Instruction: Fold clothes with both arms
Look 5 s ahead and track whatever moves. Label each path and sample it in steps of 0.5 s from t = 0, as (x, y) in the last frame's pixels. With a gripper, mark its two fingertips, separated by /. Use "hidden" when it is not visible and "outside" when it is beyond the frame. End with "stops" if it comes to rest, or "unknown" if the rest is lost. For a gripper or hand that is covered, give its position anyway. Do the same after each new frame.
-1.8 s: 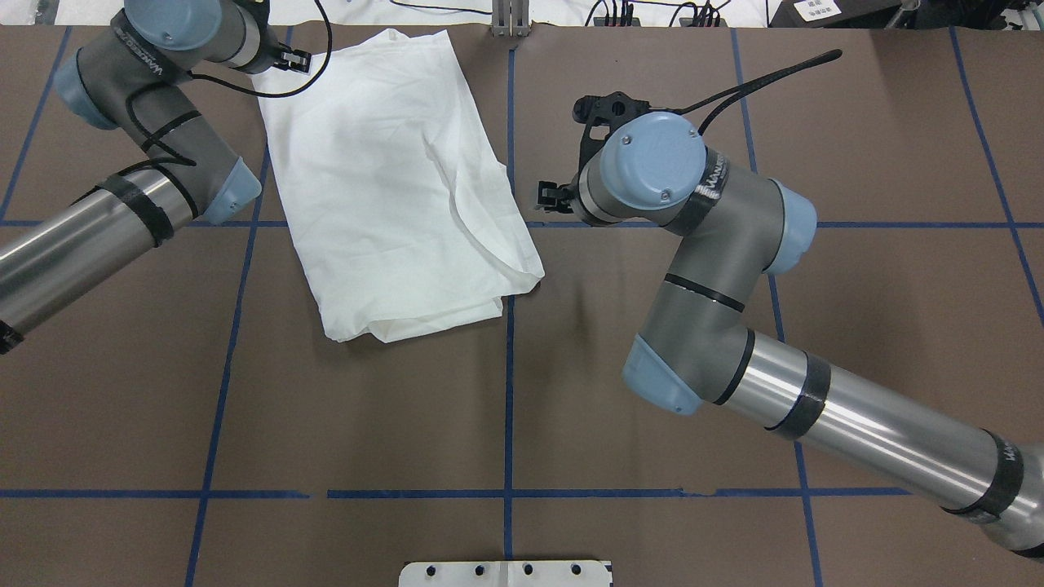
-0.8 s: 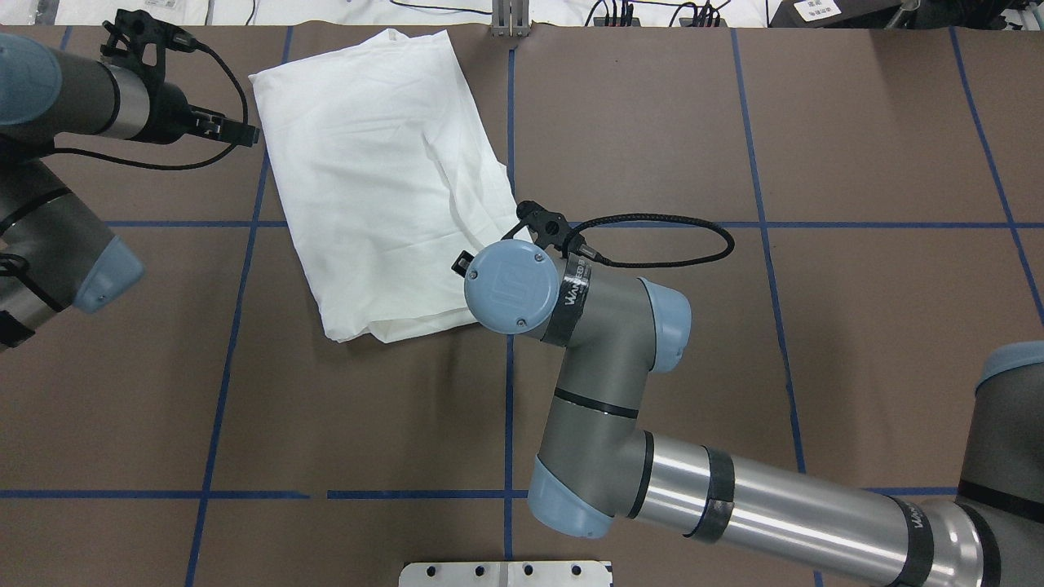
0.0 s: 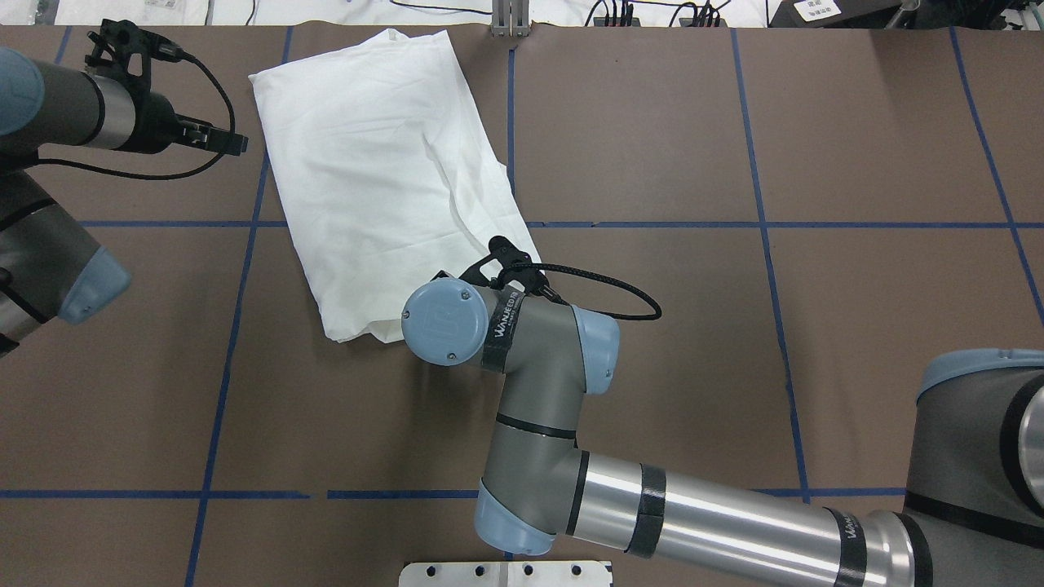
white folded garment: (393, 192) (393, 192) (393, 192) (393, 192) (393, 192) (393, 192) (393, 192) (393, 192) (393, 192) (406, 197) (443, 234)
robot's left gripper: (190, 127)/(245, 145) (187, 129)/(241, 147) (186, 129)/(241, 147) (189, 133)/(243, 151) (214, 210)/(268, 217) (276, 286)/(325, 280) (313, 308)/(357, 298) (323, 320)/(361, 313) (341, 332)/(367, 327) (374, 326)/(375, 326) (441, 361)/(443, 361)
robot's right gripper: (465, 299)/(500, 333) (475, 292)/(505, 321) (480, 290)/(499, 308) (490, 290)/(492, 291) (485, 286)/(486, 287) (481, 284)/(483, 285) (481, 284)/(482, 285) (483, 284)/(484, 285) (484, 285)/(485, 286) (495, 284)/(496, 285) (577, 305)/(578, 306)

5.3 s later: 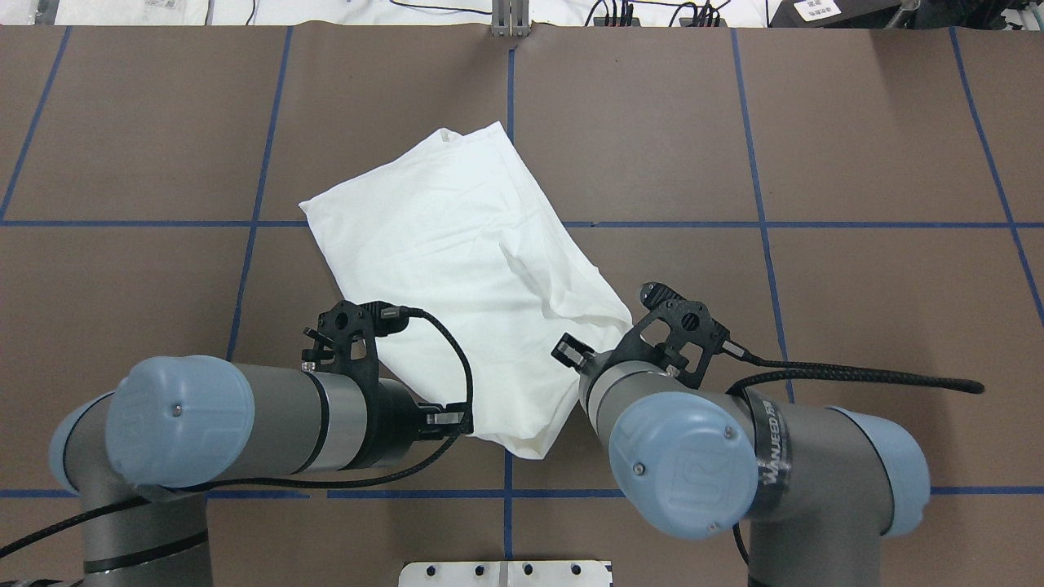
white folded garment: (470, 290) (468, 335) (462, 310) (460, 295) (451, 281) stops
robot's left gripper: (468, 423)/(469, 423) (448, 467)/(450, 467) (410, 404)/(412, 404) (355, 298)/(357, 298) (317, 232)/(319, 232) (322, 219)/(325, 219) (265, 177)/(320, 186) (254, 168)/(315, 180) (253, 166)/(314, 178) (249, 167)/(311, 179) (242, 171)/(304, 183)
robot's right gripper: (594, 363)/(595, 364) (586, 409)/(588, 411) (565, 331)/(567, 332) (526, 246)/(528, 247) (486, 187)/(488, 188) (471, 176)/(475, 178) (455, 149)/(504, 170) (460, 159)/(509, 182) (459, 181)/(496, 199) (457, 188)/(486, 203) (470, 194)/(471, 194)

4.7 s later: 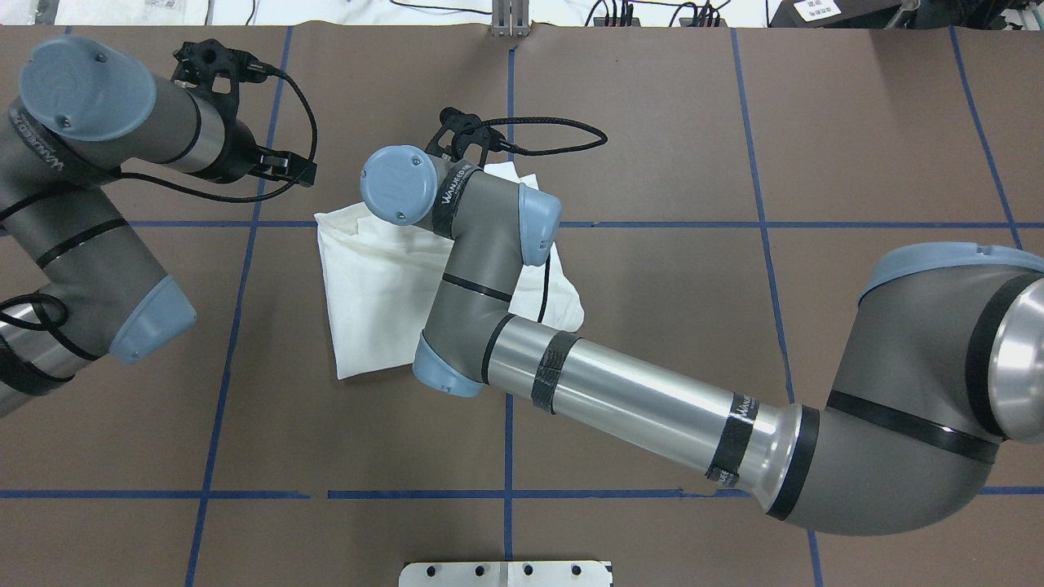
robot's left gripper: (246, 168)/(308, 180) (241, 171)/(303, 183) (238, 174)/(300, 186) (236, 175)/(298, 187) (230, 171)/(293, 184) (95, 127)/(163, 156) outside outside outside stops
robot's right gripper: (461, 192)/(483, 203) (472, 186)/(473, 186) (497, 158)/(498, 159) (470, 151)/(500, 158) (440, 173)/(497, 187) (553, 148)/(618, 148) (808, 135)/(874, 123) outside outside outside outside

